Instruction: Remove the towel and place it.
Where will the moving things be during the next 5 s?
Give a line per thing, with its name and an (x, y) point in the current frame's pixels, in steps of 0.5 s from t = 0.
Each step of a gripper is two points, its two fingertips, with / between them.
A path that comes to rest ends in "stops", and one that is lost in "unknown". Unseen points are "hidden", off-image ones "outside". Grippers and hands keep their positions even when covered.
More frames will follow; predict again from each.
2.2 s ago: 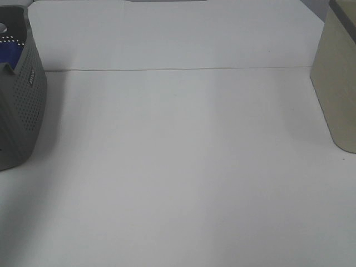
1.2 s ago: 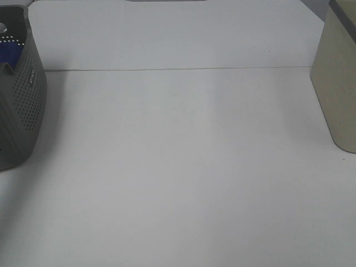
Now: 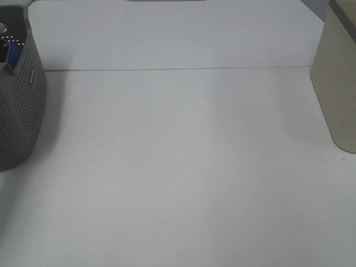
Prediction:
blue towel: (7, 59) (7, 59) (7, 59) (7, 61) (7, 64) (9, 51) (24, 33) (33, 29) (44, 31) (56, 32) (66, 35)
right gripper: outside outside outside outside outside outside outside (280, 72)/(306, 44) (214, 56)/(232, 36) (148, 41)/(158, 28) (98, 36)/(102, 29)

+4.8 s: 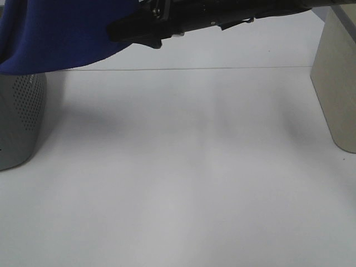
blue towel: (62, 33) (71, 36) (80, 34) (96, 29) (120, 26) (167, 43) (194, 55) (172, 56) (164, 49) (181, 39) (177, 38)
right gripper: (108, 32)/(114, 23) (94, 39)/(95, 34) (122, 33)/(121, 28) (139, 27)/(138, 22) outside outside outside outside outside outside outside

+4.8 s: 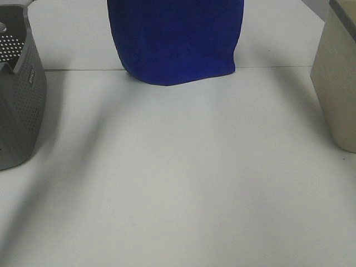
blue towel: (175, 38) (181, 38) (185, 38) (182, 41) (185, 50) (181, 70) (178, 89) (179, 143) (180, 190) (183, 193) (186, 196)

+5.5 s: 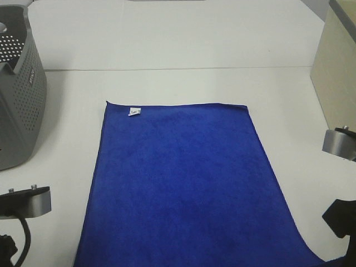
left gripper: outside outside outside (64, 257)/(74, 248) (67, 164)/(83, 154) (56, 109)/(84, 100) (56, 69)/(92, 59) (85, 72)/(117, 59) (95, 86)/(125, 75) (86, 104)/(116, 100) (89, 113)/(118, 109)
right gripper: outside outside outside (328, 220)/(319, 206) (314, 149)/(301, 135) (295, 93)/(270, 77) (284, 56)/(250, 40) (288, 72)/(253, 59) (268, 84)/(240, 69) (265, 103)/(238, 91) (265, 114)/(239, 106)

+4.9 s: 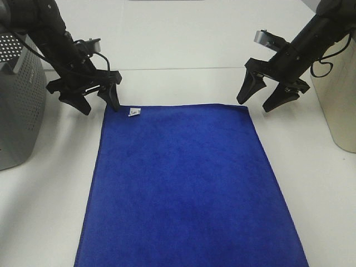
blue towel: (185, 195) (185, 195) (185, 195) (185, 195) (185, 196) (187, 197) (188, 196) (189, 188) (190, 175) (188, 171) (187, 172)
left gripper: (88, 113)/(117, 110) (85, 114)/(114, 110) (81, 119)/(109, 113) (93, 118)/(120, 112) (111, 117)/(138, 113) (128, 116)/(143, 114) (138, 112)/(141, 111) (139, 91)/(142, 89) (144, 62)/(147, 59) (150, 52)/(152, 49) (150, 54)/(153, 51)
right gripper: (265, 110)/(240, 102) (264, 118)/(239, 112) (266, 117)/(240, 111) (263, 116)/(237, 110) (248, 115)/(222, 106) (235, 114)/(221, 109) (229, 112)/(226, 110) (230, 91)/(228, 88) (226, 58)/(223, 55) (217, 48)/(214, 45) (215, 52)/(212, 49)

